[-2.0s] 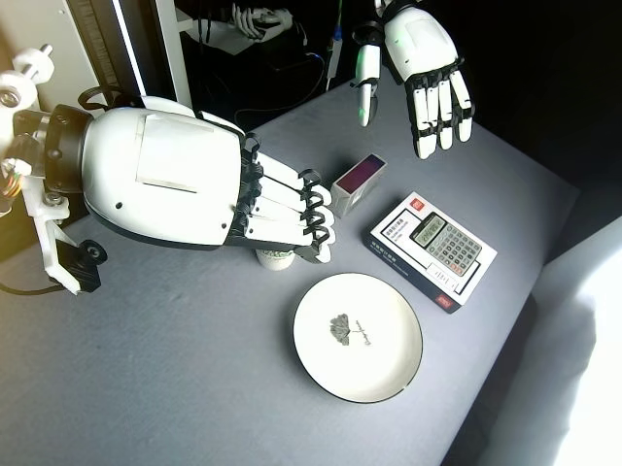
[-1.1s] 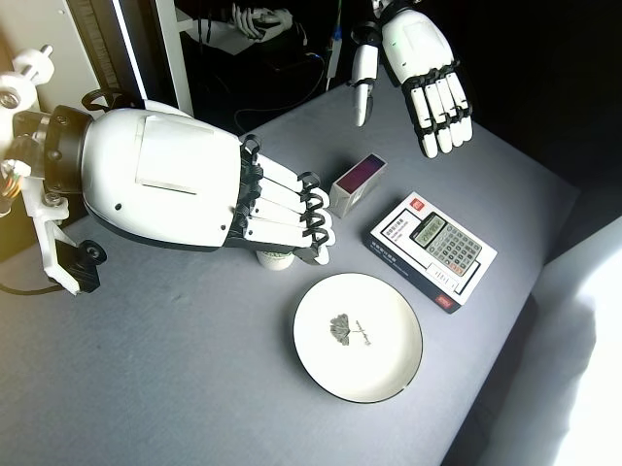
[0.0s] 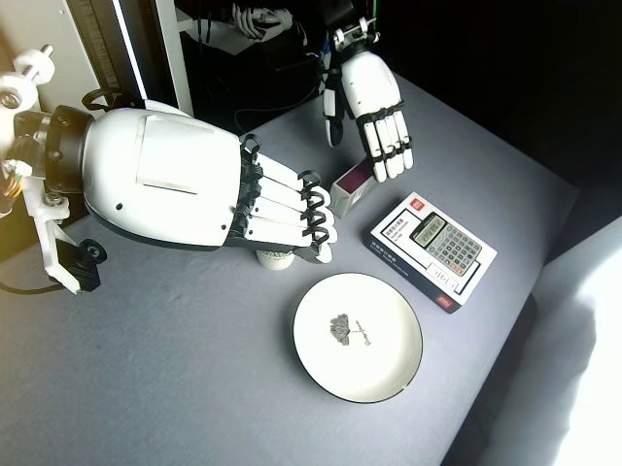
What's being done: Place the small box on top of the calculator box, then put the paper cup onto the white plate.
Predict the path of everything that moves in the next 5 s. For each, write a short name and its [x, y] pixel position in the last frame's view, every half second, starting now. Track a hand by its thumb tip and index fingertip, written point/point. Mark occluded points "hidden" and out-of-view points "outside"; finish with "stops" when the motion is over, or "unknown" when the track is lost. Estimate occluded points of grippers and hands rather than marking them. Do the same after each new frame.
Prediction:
small purple and white box: [358, 185] [358, 185] [353, 182] [349, 179] [357, 181] [368, 184] [384, 195] [398, 210] [416, 220] [421, 225] [422, 228]
left white robot hand: [239, 148]/[325, 203] [239, 148]/[324, 203] [239, 148]/[321, 204] [239, 148]/[319, 205] [237, 148]/[317, 201] [235, 148]/[314, 197] [233, 149]/[313, 195] [229, 160]/[308, 208] [236, 179]/[309, 216] [252, 156]/[329, 199] [257, 149]/[335, 190]
right white robot hand: [332, 145]/[382, 181] [342, 161]/[392, 194] [343, 163]/[378, 195] [344, 165]/[364, 195] [354, 168]/[372, 197] [367, 171]/[386, 199] [388, 180]/[406, 207] [405, 194]/[421, 224] [421, 207]/[439, 233] [423, 210]/[446, 238] [416, 211]/[452, 248]

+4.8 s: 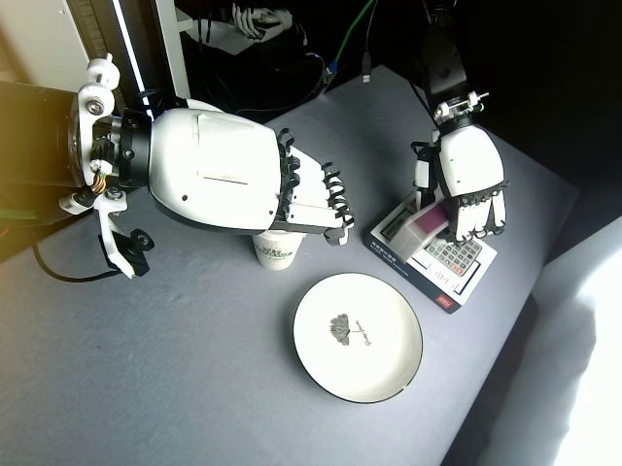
left white robot hand: [257, 149]/[333, 191] [258, 149]/[337, 189] [258, 142]/[335, 174] [281, 141]/[365, 148] [279, 149]/[363, 148] [274, 160]/[356, 157] [270, 175]/[350, 169] [265, 190]/[348, 192] [259, 195]/[339, 199] [258, 198]/[334, 203] [258, 200]/[324, 204]
right white robot hand: [421, 210]/[450, 241] [408, 213]/[456, 258] [396, 214]/[468, 257] [393, 196]/[480, 235] [375, 155]/[456, 196] [343, 116]/[407, 163] [308, 94]/[353, 145] [295, 90]/[328, 144] [298, 93]/[332, 146] [301, 96]/[334, 149] [305, 100]/[336, 150]

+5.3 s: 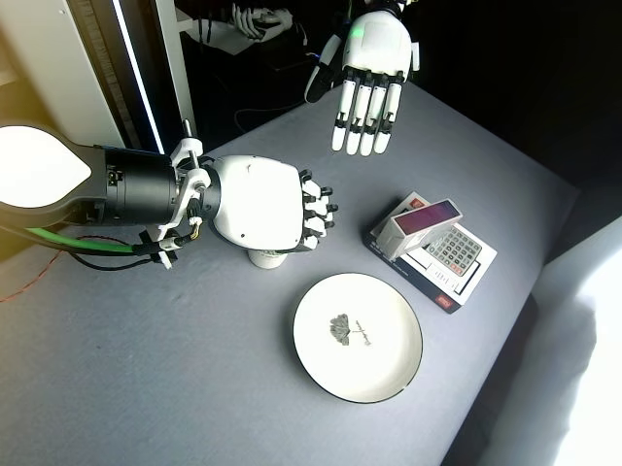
white lidded paper cup: [274, 225] [277, 224] [313, 228] [354, 260] [373, 288] [363, 294] hidden hidden hidden hidden hidden
left white robot hand: [259, 201]/[314, 204] [267, 199]/[320, 205] [304, 191]/[355, 198] [348, 223]/[400, 229] [367, 256]/[420, 264] [349, 269]/[409, 287] [345, 265]/[416, 294] [345, 251]/[426, 288] [343, 234]/[437, 280] [315, 224]/[420, 272] [261, 217]/[369, 255]
right white robot hand: [308, 102]/[336, 150] [308, 103]/[336, 150] [307, 104]/[336, 150] [309, 106]/[335, 152] [312, 108]/[334, 154] [316, 109]/[333, 154] stops

